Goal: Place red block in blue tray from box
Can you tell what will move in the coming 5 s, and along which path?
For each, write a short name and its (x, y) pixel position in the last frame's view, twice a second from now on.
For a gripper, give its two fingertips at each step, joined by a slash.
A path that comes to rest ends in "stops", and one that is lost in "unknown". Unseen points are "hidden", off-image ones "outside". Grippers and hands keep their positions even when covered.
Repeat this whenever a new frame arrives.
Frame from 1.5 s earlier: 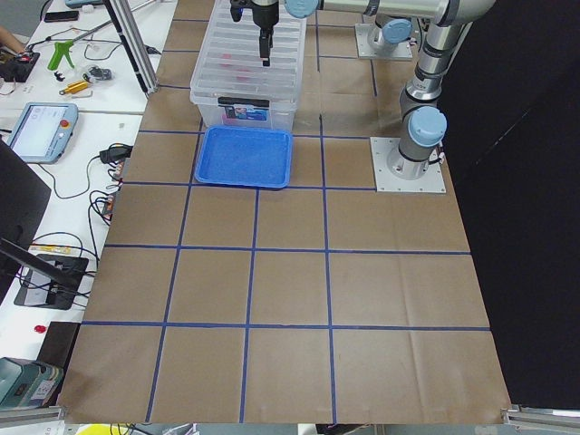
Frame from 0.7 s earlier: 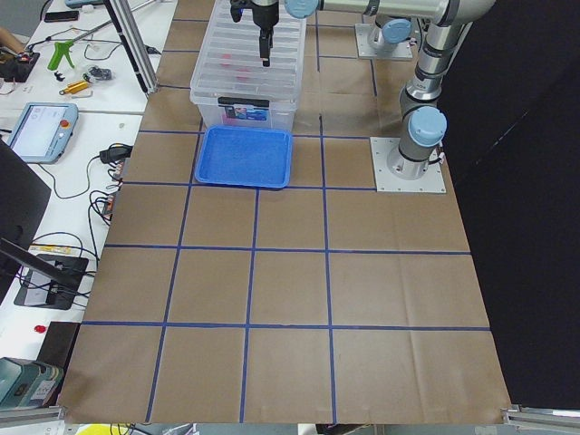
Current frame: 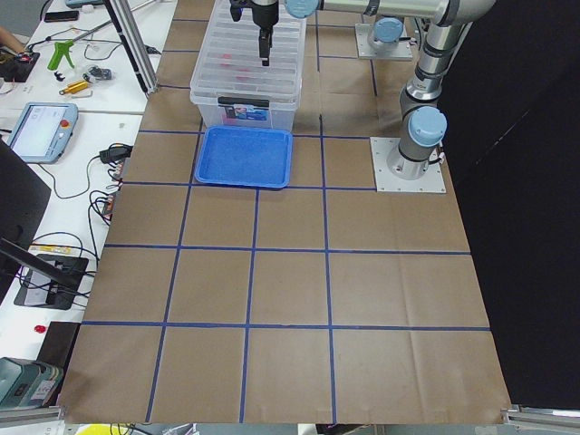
clear ribbed plastic lid: (252, 41) (252, 39) (253, 38) (253, 36) (253, 33) (254, 25) (256, 18) (256, 15) (257, 12) stops
robot's left gripper: (266, 66)/(269, 49) (266, 66)/(269, 49) (266, 66)/(269, 49) (266, 66)/(269, 49) (265, 66)/(268, 49) (260, 67)/(269, 50) (253, 69)/(273, 58) (248, 73)/(274, 69) (245, 76)/(270, 75) (248, 89)/(271, 89) (247, 101)/(269, 101)
robot's right gripper: outside outside (277, 4)/outside (276, 2)/outside outside outside outside outside outside outside outside

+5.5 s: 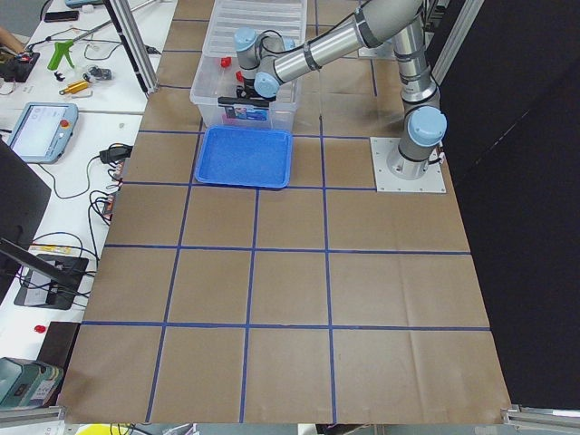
red block: hidden hidden (254, 95) (256, 87) (255, 99) (253, 121) (252, 139) (250, 157) stops
clear ribbed plastic lid: (257, 10) (257, 10) (257, 10) (257, 10) (257, 10) (257, 10) (257, 10) (257, 10) (257, 12) (256, 15) (255, 23)
robot's left gripper: (250, 108)/(270, 107) (254, 111)/(264, 111) (252, 99)/(260, 100) (252, 85)/(261, 85) (250, 102)/(260, 101) (246, 126)/(256, 126) (245, 147)/(254, 148) (248, 159)/(257, 159) (240, 154)/(258, 155) (238, 129)/(262, 128) (249, 87)/(274, 81)

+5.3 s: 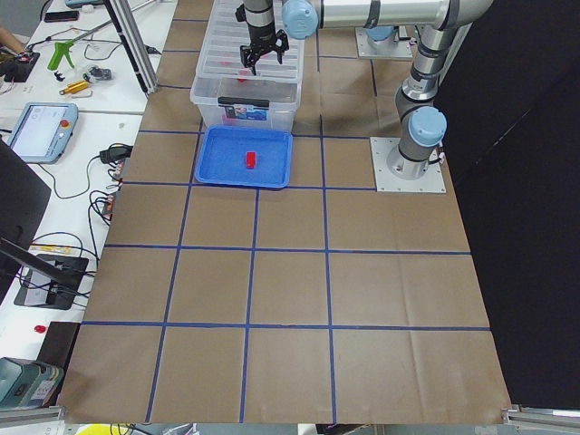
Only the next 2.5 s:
clear ribbed plastic lid: (254, 27) (253, 33) (253, 35) (253, 35) (252, 38) (252, 40)
robot's left gripper: (256, 74)/(279, 63) (263, 68)/(278, 52) (273, 64)/(275, 45) (280, 61)/(280, 42) stops

